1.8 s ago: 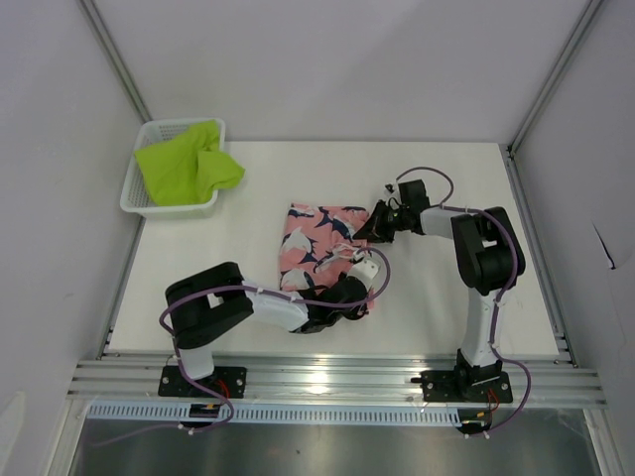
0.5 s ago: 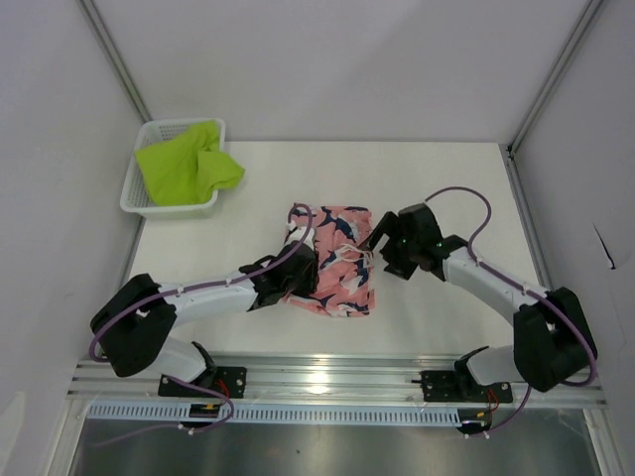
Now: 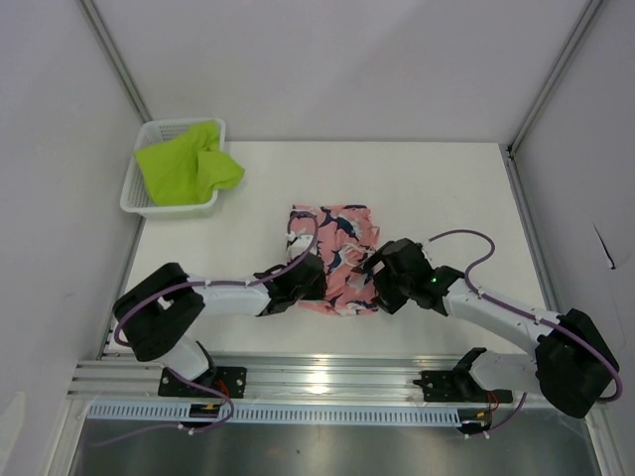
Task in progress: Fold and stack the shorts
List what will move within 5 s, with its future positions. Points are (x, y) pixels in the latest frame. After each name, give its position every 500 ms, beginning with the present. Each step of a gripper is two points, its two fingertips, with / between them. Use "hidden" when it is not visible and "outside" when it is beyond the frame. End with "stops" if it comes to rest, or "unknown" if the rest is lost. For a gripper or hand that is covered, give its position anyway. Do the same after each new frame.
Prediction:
pink patterned shorts: (332, 260) (344, 255) (344, 255) (348, 248) (351, 239) (351, 238) (351, 239) (351, 239) (351, 239) (353, 239) (372, 247)
robot's left gripper: (318, 286)/(326, 286) (335, 264)/(354, 263) (281, 232)/(301, 226) (290, 233)/(308, 229) (302, 231)/(307, 230) (296, 258)/(303, 256) (274, 273)/(301, 264) (274, 238)/(300, 229) (284, 235)/(310, 228) (304, 232)/(318, 230) (328, 242)/(329, 242)
robot's right gripper: (354, 270)/(372, 297) (376, 265)/(391, 293) (367, 277)/(385, 300) (378, 276)/(383, 282) (393, 254)/(393, 254) (400, 244)/(400, 244) (389, 228)/(414, 241) (384, 240)/(409, 251) (387, 243)/(404, 248) (396, 243)/(397, 243) (408, 246)/(408, 246)

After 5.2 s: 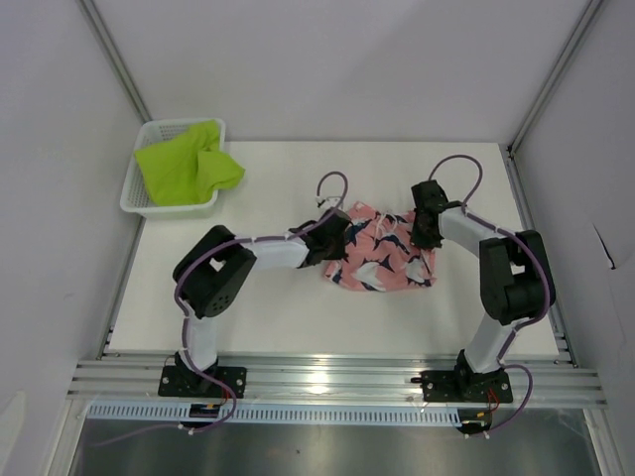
pink patterned shorts: (381, 250) (445, 274) (467, 282) stops
lime green shorts: (186, 167) (186, 167) (186, 167) (186, 167) (186, 167) (186, 167) (184, 167) (181, 159) (225, 192) (294, 250) (328, 275)
robot's left gripper: (342, 251)/(342, 251) (409, 280)/(409, 280) (430, 287)/(430, 287) (406, 281)/(434, 287) (312, 203)/(343, 195) (209, 164)/(235, 143) (206, 174)/(218, 161) (193, 143)/(193, 143) (232, 83)/(232, 83) (253, 138)/(256, 136) (254, 215)/(281, 201)
robot's right gripper: (422, 247)/(422, 247) (493, 269)/(493, 269) (513, 272)/(513, 272) (517, 245)/(537, 265) (458, 204)/(489, 222) (385, 215)/(416, 221) (367, 234)/(398, 236) (366, 236)/(396, 238) (363, 229)/(394, 231) (371, 212)/(402, 215) (377, 241)/(404, 244)

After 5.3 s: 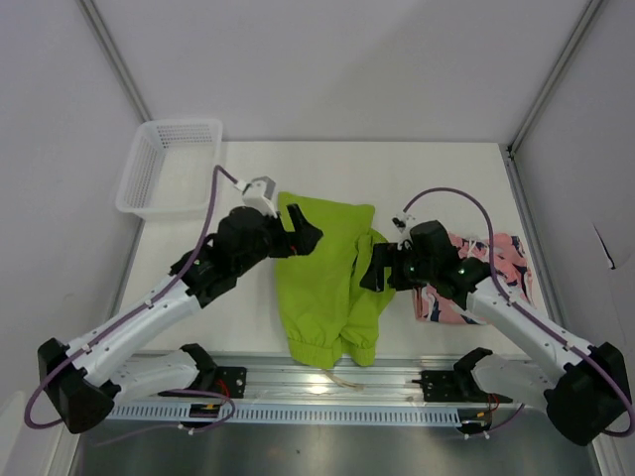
lime green shorts: (328, 275) (328, 275) (331, 265) (328, 253) (314, 237) (314, 235) (314, 234) (314, 235) (314, 262) (315, 288) (314, 286)
robot's left gripper: (290, 234)/(321, 233) (320, 311)/(347, 325) (326, 327)/(327, 328) (265, 255)/(265, 255) (249, 272)/(249, 272) (252, 262)/(252, 262) (255, 263)/(255, 263) (258, 261)/(258, 261) (252, 259)/(281, 247) (260, 247)/(290, 236) (246, 250)/(270, 239)
robot's right gripper: (362, 283)/(387, 280) (363, 323)/(365, 323) (362, 316)/(362, 316) (381, 255)/(381, 255) (367, 251)/(389, 256) (303, 289)/(321, 275) (261, 288)/(281, 265) (264, 283)/(268, 279) (308, 340)/(308, 340) (333, 382)/(333, 382) (340, 366)/(340, 366)

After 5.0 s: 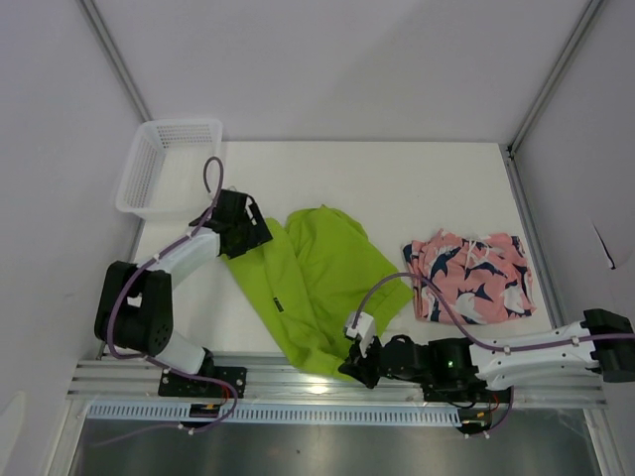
lime green shorts: (315, 286) (313, 283) (312, 273) (290, 243) (259, 211) (190, 253) (303, 258) (308, 241) (314, 226) stops
robot's left gripper: (246, 250)/(270, 239) (267, 238)/(268, 237) (254, 215)/(254, 215) (195, 190)/(195, 190) (118, 132)/(118, 132) outside (194, 149)/(194, 149) (226, 147)/(226, 147) (217, 138)/(242, 116) (282, 246)/(317, 245) (291, 280)/(325, 293)
robot's right gripper: (340, 366)/(340, 366) (347, 353)/(347, 353) (351, 345)/(351, 345) (348, 289)/(348, 289) (352, 198)/(352, 198) (370, 176)/(370, 176) (378, 158)/(378, 158) (376, 151)/(376, 151) (392, 143)/(413, 156) (398, 220)/(413, 225) (399, 228)/(418, 233)

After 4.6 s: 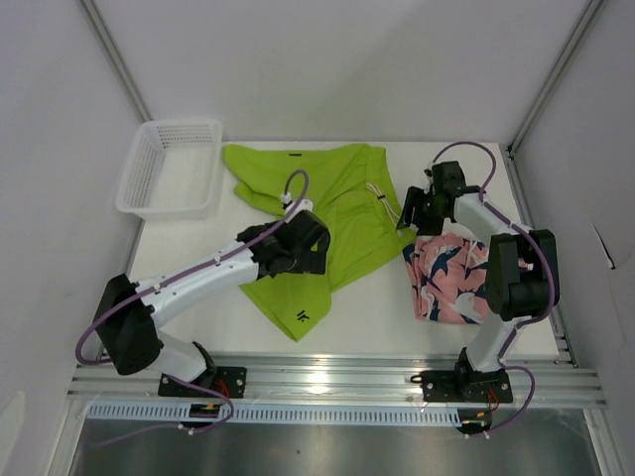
lime green shorts: (314, 226) (314, 226) (307, 224) (305, 223) (304, 223) (301, 223) (313, 220) (315, 214) (315, 222) stops
robot's left gripper: (281, 260)/(317, 264) (292, 284)/(324, 299) (293, 297)/(317, 316) (282, 312)/(297, 327) (283, 324)/(283, 324) (283, 323)/(283, 323) (277, 310)/(277, 310) (275, 310)/(275, 310) (287, 329)/(287, 329) stops
robot's right gripper: (399, 227)/(417, 232) (398, 227)/(417, 232) (400, 232)/(405, 233) (400, 231)/(404, 233) (393, 228)/(405, 232) (391, 237)/(392, 237) (414, 223)/(414, 223) (421, 200)/(421, 200) (416, 208)/(433, 218) (403, 215)/(418, 221) (404, 225)/(411, 228)

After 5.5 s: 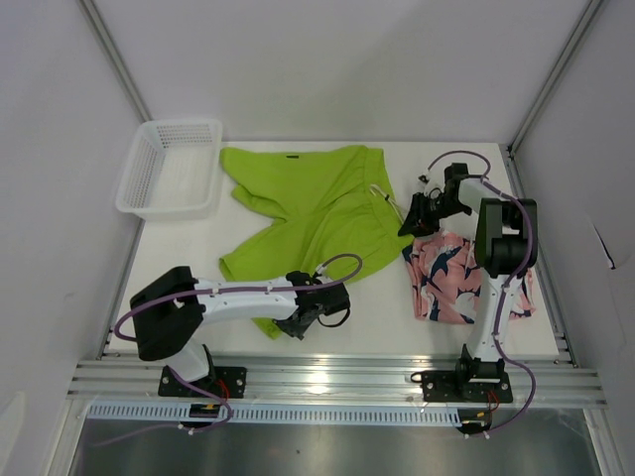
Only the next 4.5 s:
lime green shorts: (311, 224) (311, 223) (325, 216) (324, 207) (322, 204) (332, 211) (336, 233) (338, 240) stops
robot's left gripper: (283, 327)/(283, 327) (287, 321)/(287, 321) (292, 277)/(292, 277) (257, 228)/(257, 228) (242, 198)/(242, 198) (271, 246)/(271, 246) (290, 315)/(317, 335) (239, 240)/(260, 233) (249, 224)/(255, 219) (251, 209)/(262, 200)
robot's right gripper: (399, 235)/(403, 237) (400, 229)/(400, 229) (424, 195)/(424, 195) (427, 175)/(427, 175) (420, 151)/(420, 151) (425, 190)/(425, 190) (436, 219)/(436, 219) (436, 214)/(436, 214) (432, 212)/(432, 212) (433, 210)/(433, 210)

